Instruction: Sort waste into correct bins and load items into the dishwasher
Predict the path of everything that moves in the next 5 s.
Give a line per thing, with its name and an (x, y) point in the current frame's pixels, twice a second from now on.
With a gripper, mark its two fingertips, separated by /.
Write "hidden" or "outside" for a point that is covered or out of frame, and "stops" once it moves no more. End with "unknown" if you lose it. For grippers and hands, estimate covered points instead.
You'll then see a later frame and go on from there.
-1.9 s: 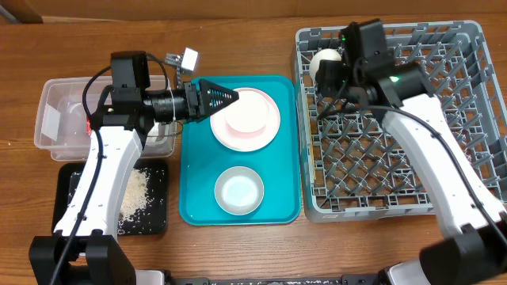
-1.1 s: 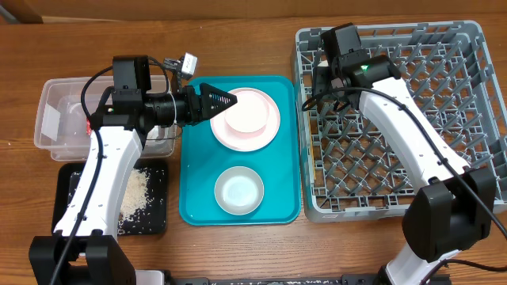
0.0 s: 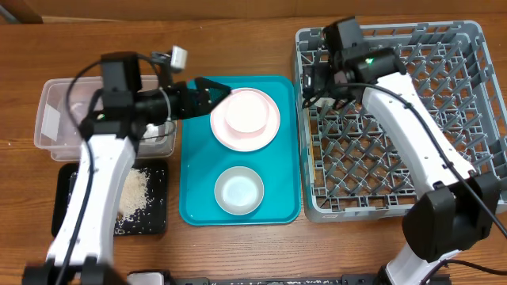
pink bowl: (246, 112) (246, 112) (246, 112) (246, 112) (246, 112) (249, 108) (261, 85) (310, 60) (369, 47) (359, 60) (362, 64)
robot's left gripper: (209, 95)/(229, 89) (128, 114)/(165, 94) (127, 120)/(164, 98) (136, 126)/(171, 106) (141, 131)/(175, 112) stops
robot's right gripper: (306, 86)/(342, 87) (238, 109)/(268, 101) (223, 123)/(234, 117) (224, 127)/(235, 122) (228, 127)/(236, 123) (233, 124)/(234, 123) (235, 115)/(235, 115) (300, 60)/(301, 60) (372, 40)/(372, 40) (361, 53)/(361, 53) (361, 56)/(361, 56)

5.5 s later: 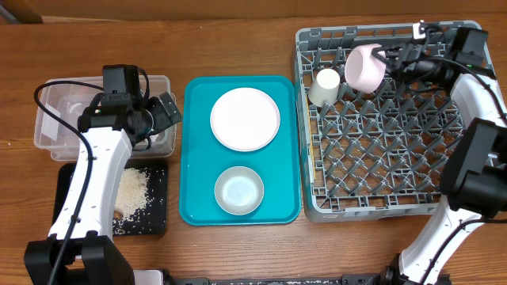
pink bowl: (365, 68) (372, 79) stops
robot's right gripper: (373, 52)/(373, 57) (395, 53)/(399, 62) (408, 50)/(415, 54) (371, 58)/(371, 58) (387, 72)/(387, 72) (365, 80)/(378, 82) (261, 143)/(282, 140) (205, 203)/(236, 185) (216, 204)/(231, 194) (219, 195)/(227, 190) (215, 203)/(223, 197)

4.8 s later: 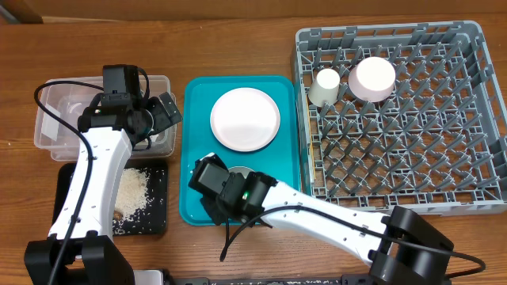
pale grey bowl: (239, 190) (239, 190) (239, 190) (239, 190) (248, 184) (252, 181) (254, 180) (255, 180) (264, 166) (275, 150) (286, 133)
robot's right gripper: (215, 201)/(223, 196) (220, 205)/(227, 199) (219, 205)/(228, 199) (219, 206)/(228, 200) (227, 200)/(232, 198) (233, 193)/(240, 189) (234, 195)/(239, 193) (236, 195)/(239, 194) (239, 195)/(239, 195) (241, 193)/(241, 193) (265, 147)/(265, 147)

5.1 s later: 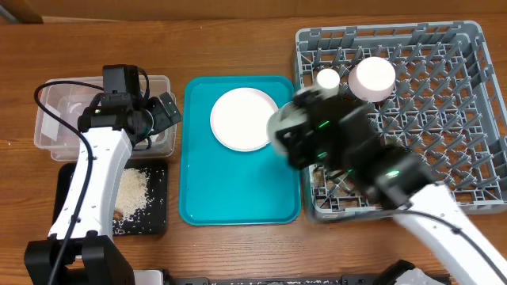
pale grey bowl: (288, 130) (328, 113) (338, 111) (347, 115) (364, 118) (370, 120) (369, 120) (369, 120) (372, 122) stops
robot's right gripper: (278, 136)/(278, 136) (344, 105)/(344, 105) (341, 106)/(341, 106) (364, 105)/(364, 105) (394, 108)/(397, 114) (407, 101)/(414, 109) (370, 100)/(373, 102) (379, 113)/(381, 114) (383, 110)/(386, 112) (389, 127)/(399, 133) (374, 112)/(383, 118)

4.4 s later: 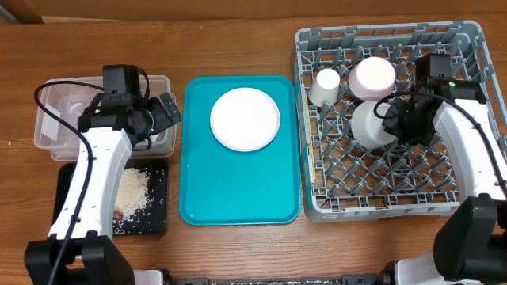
robot's right gripper: (389, 130)/(399, 135) (377, 113)/(387, 119) (362, 109)/(370, 115) (352, 110)/(361, 116) (350, 108)/(359, 113) (366, 110)/(379, 115) (388, 122)/(402, 128) (375, 84)/(390, 91) (295, 106)/(312, 108) (227, 132)/(241, 127) (217, 149)/(228, 140)

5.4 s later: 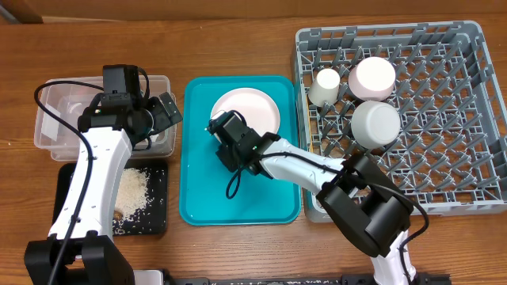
white plate: (245, 119) (257, 131) (274, 114) (309, 116) (320, 126) (313, 121) (312, 115) stops
robot's right gripper: (228, 150)/(232, 147) (230, 152)/(230, 152) (252, 120)/(252, 120) (307, 102)/(307, 102) (313, 112)/(313, 112) (328, 99)/(338, 106) (349, 80)/(374, 96) (351, 80)/(377, 95) (351, 80)/(377, 95) (356, 76)/(384, 90) (393, 105)/(437, 105)

